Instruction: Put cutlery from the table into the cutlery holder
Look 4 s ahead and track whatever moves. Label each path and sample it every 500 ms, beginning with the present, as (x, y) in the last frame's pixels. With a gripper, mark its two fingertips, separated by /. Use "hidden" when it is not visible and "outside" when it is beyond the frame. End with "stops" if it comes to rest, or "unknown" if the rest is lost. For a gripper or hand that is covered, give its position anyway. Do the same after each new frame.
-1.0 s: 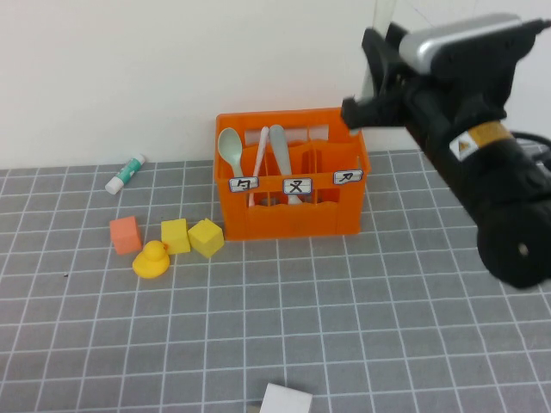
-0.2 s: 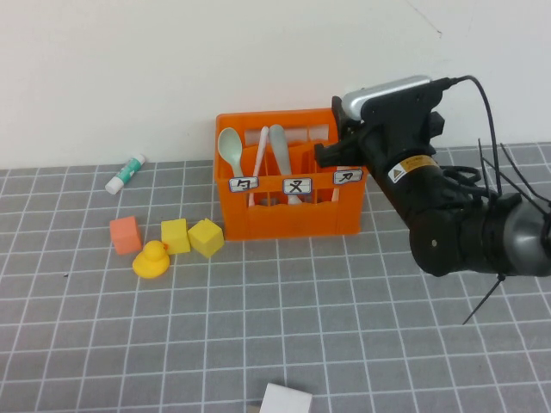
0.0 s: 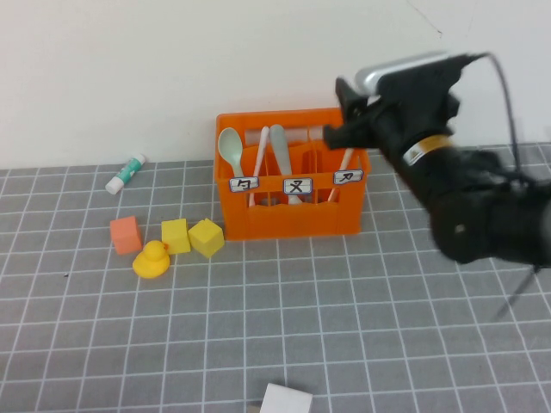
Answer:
robot's right gripper: (343, 82)/(377, 74) (458, 84)/(460, 83) outside outside outside outside stops

